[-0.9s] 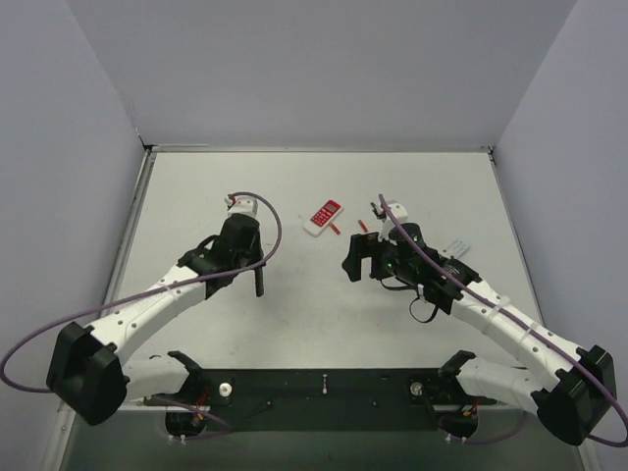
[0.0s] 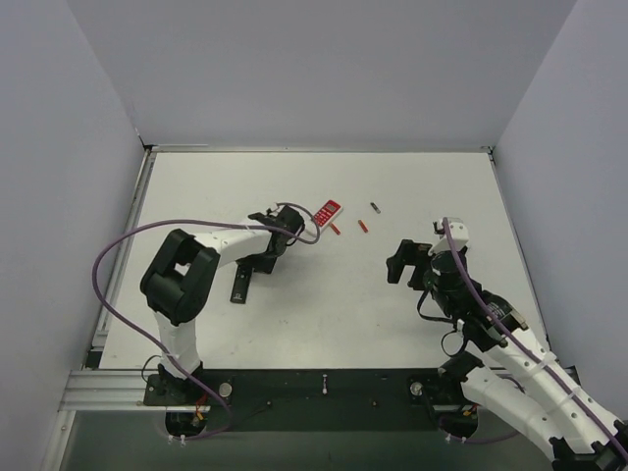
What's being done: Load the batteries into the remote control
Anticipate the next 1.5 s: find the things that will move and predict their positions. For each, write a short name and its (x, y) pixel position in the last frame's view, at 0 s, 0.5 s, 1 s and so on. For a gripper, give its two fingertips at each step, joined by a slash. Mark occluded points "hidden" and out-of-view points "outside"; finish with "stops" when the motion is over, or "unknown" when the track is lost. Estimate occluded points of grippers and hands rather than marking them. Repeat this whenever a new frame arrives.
robot's left gripper: (236, 262)/(254, 269) (255, 245)/(279, 243) (187, 254)/(203, 239) (160, 264)/(188, 252)
robot's right gripper: (389, 260)/(426, 263) (414, 261)/(454, 269) (449, 260)/(486, 277) (459, 255)/(502, 270)

